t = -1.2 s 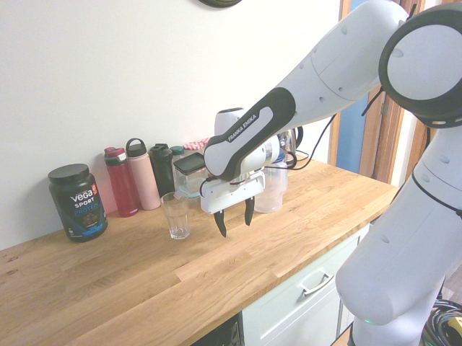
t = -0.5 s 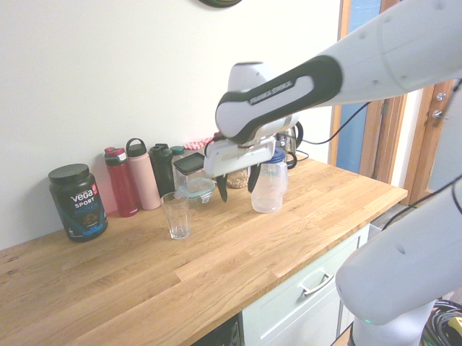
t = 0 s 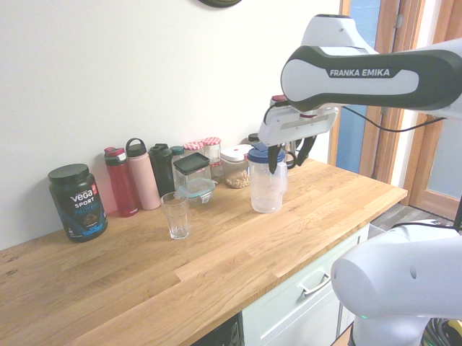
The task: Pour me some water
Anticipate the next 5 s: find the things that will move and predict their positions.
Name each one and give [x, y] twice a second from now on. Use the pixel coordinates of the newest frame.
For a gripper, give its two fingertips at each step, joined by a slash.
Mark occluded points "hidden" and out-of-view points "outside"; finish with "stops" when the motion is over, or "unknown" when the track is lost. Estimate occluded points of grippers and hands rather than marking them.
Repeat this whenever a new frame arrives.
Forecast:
clear pitcher with blue lid: [268, 180] [268, 180] [268, 180] [268, 180] [268, 180] [268, 177] [270, 170] [272, 162] [251, 169] [228, 181] [231, 185]
white gripper with black fingers: [273, 174]/[299, 167] [273, 176]/[297, 168] [273, 179]/[295, 170] [274, 180]/[292, 172] [274, 180]/[287, 174] [277, 175]/[285, 171] [283, 164]/[289, 161] [288, 154]/[294, 150] [268, 156]/[272, 153] [241, 164]/[245, 162] [239, 167]/[242, 165]

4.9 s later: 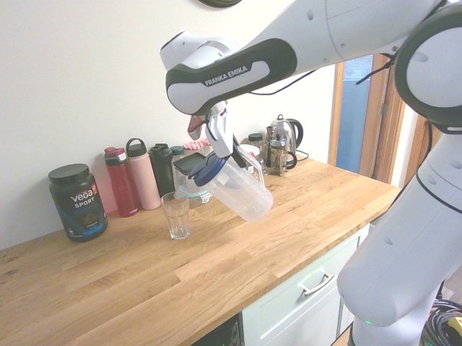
clear pitcher with blue lid: [232, 186] [226, 184] [224, 185] [221, 186] [218, 180] [223, 160] [253, 152] [275, 166] [289, 169] [290, 178] [288, 183]
white gripper with black fingers: [242, 168]/[245, 166] [232, 165]/[235, 163] [228, 166]/[231, 164] [223, 167]/[226, 165] [221, 161]/[225, 159] [233, 140]/[237, 137] [269, 136]/[274, 134] [291, 156]/[298, 154] [302, 168]/[309, 165] [300, 177]/[308, 174] [298, 183]/[307, 179]

